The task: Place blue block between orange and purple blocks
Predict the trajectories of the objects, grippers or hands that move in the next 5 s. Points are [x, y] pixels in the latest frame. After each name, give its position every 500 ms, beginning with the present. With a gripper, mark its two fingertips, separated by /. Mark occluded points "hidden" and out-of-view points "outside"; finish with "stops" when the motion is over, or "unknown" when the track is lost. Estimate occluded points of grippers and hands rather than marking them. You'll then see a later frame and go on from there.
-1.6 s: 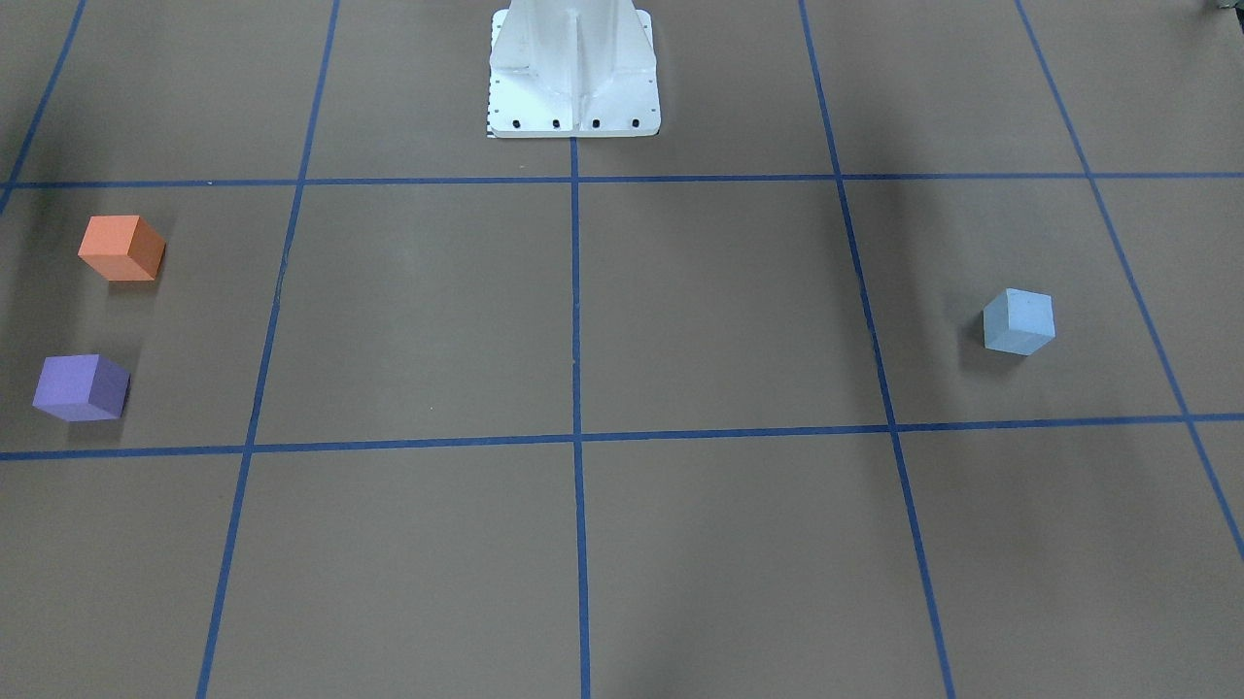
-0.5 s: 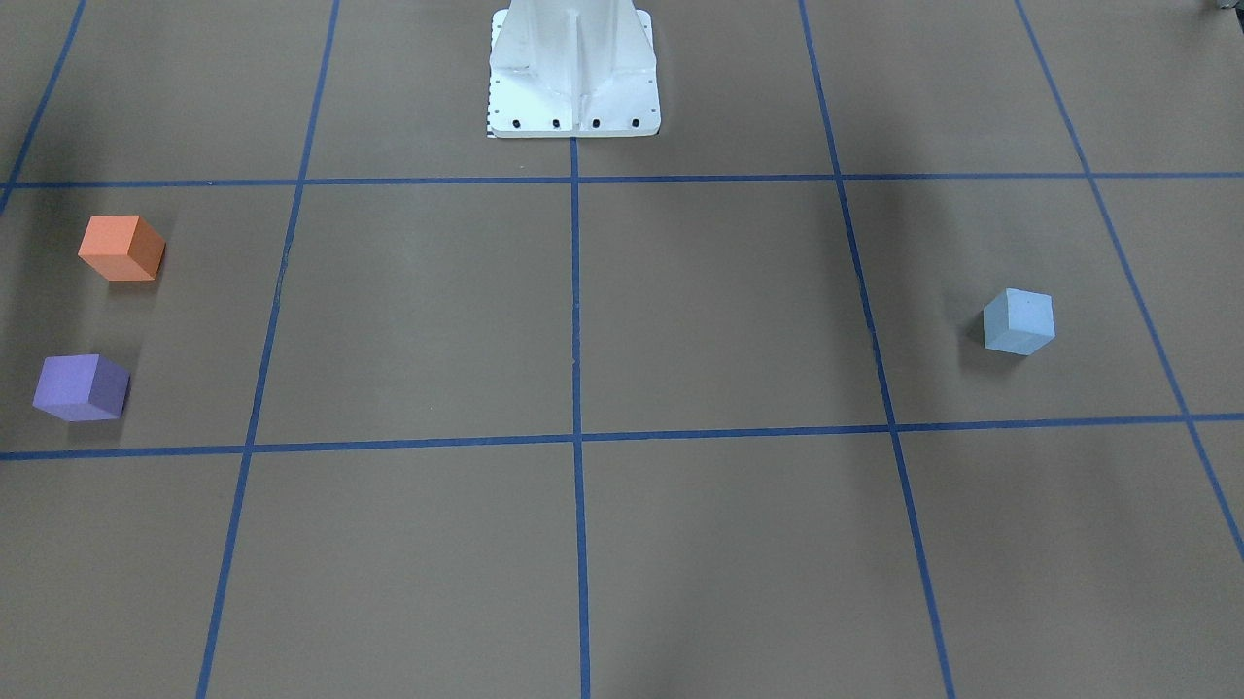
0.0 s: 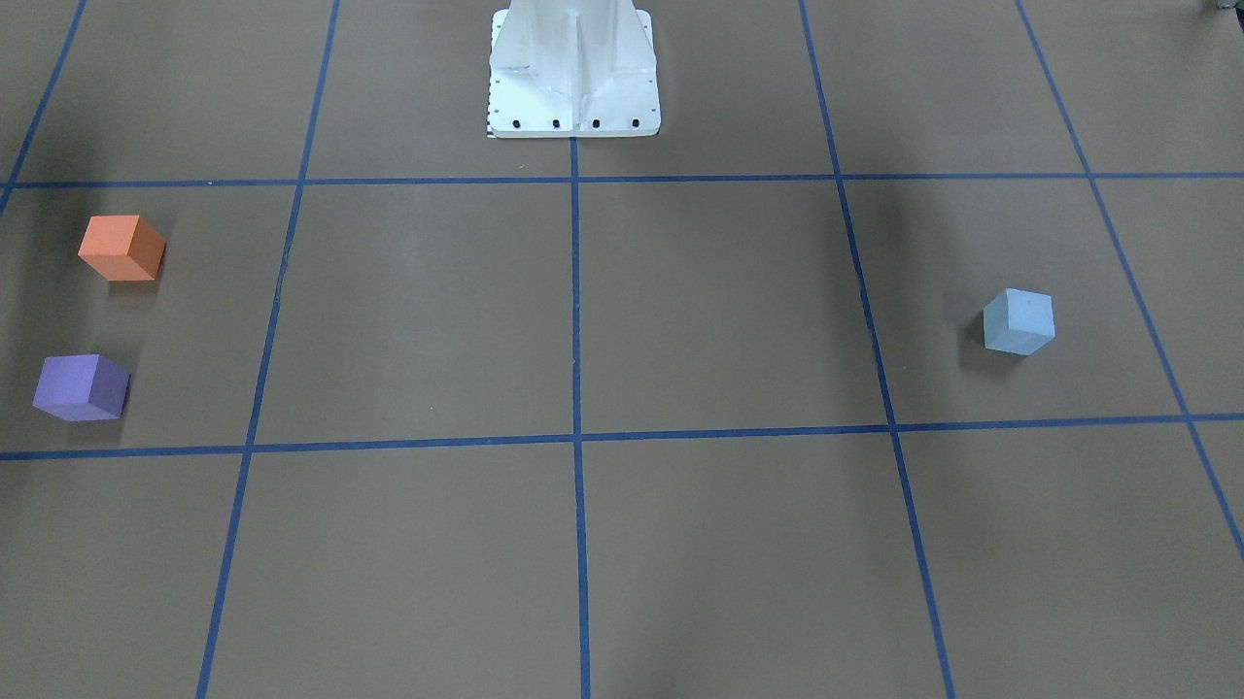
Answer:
light blue block: [1018, 322] [1018, 322] [1018, 322] [1017, 322] [1015, 322] [986, 339] [912, 351] [762, 337] [611, 323] [583, 320] [583, 320]
robot's left gripper: outside [1233, 326]/[1157, 298] [1106, 330]/[1039, 313] [1045, 325]/[980, 311] [1035, 324]/[979, 312] [1014, 331]/[975, 321] [928, 363]/[889, 353] [717, 322]/[678, 317] [607, 306]/[569, 306] [608, 310]/[556, 310] [620, 302]/[548, 301]

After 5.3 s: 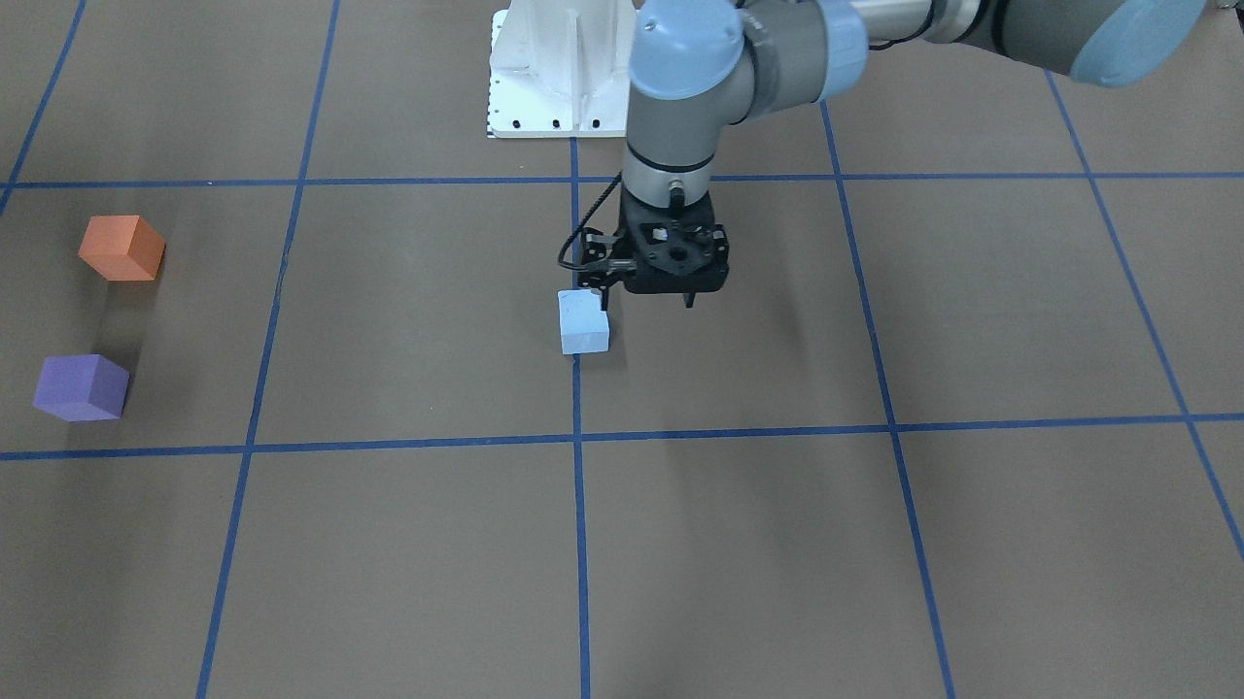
light blue block: [583, 320] [583, 320] [583, 320] [583, 320] [583, 320] [583, 320] [579, 327] [571, 336] [531, 344] [325, 344] [126, 343]
robot's left gripper: [690, 303]/[613, 305] [874, 326]/[793, 334] [1083, 339]/[996, 337] outside/[1239, 282] outside outside outside outside outside outside outside
robot's right gripper: outside [251, 297]/[169, 325] [474, 260]/[393, 276] [586, 272]/[510, 280] [618, 292]/[547, 299] [612, 315]/[545, 320] [609, 322]/[547, 327] [602, 326]/[561, 329] [567, 349]/[525, 352] [369, 367]/[318, 372] [155, 337]/[101, 340]

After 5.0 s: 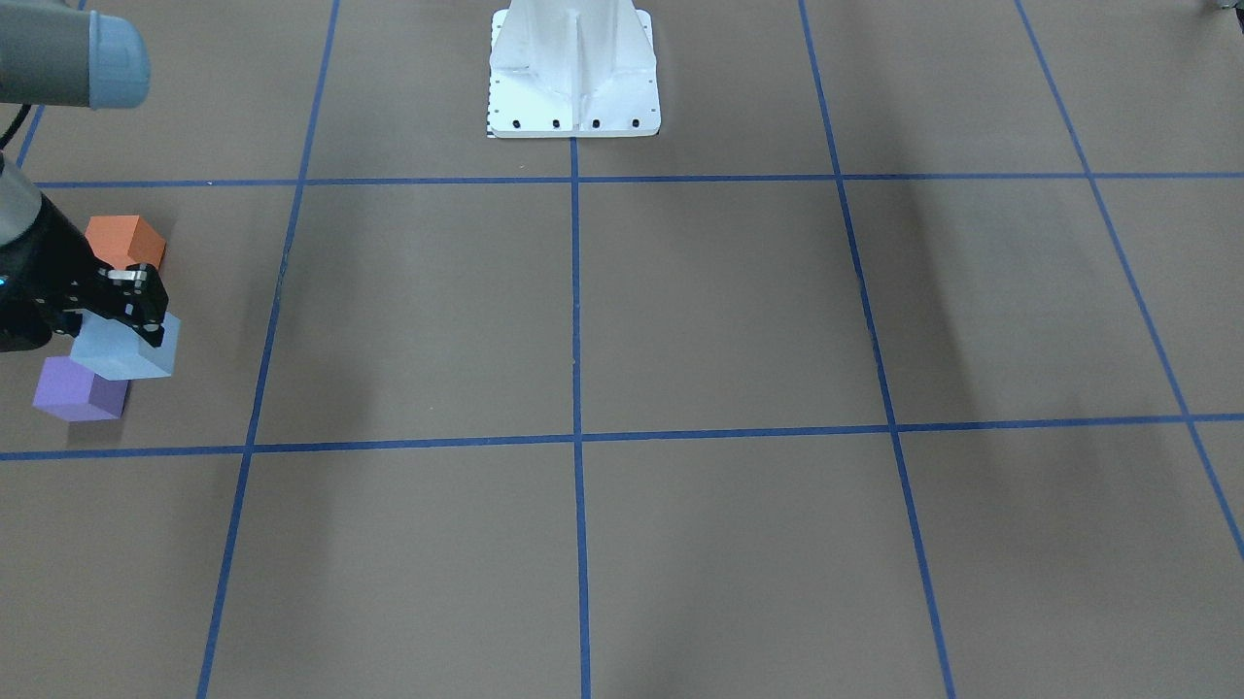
light blue block: [126, 344] [108, 325] [89, 306] [87, 303] [102, 310] [113, 311] stops
robot's right gripper: [159, 338]/[104, 342] [87, 302]/[37, 305] [90, 289]/[44, 290] [113, 307]/[69, 308] [126, 311]/[81, 313] [140, 306]/[73, 311] [83, 300]/[4, 308] outside outside outside outside

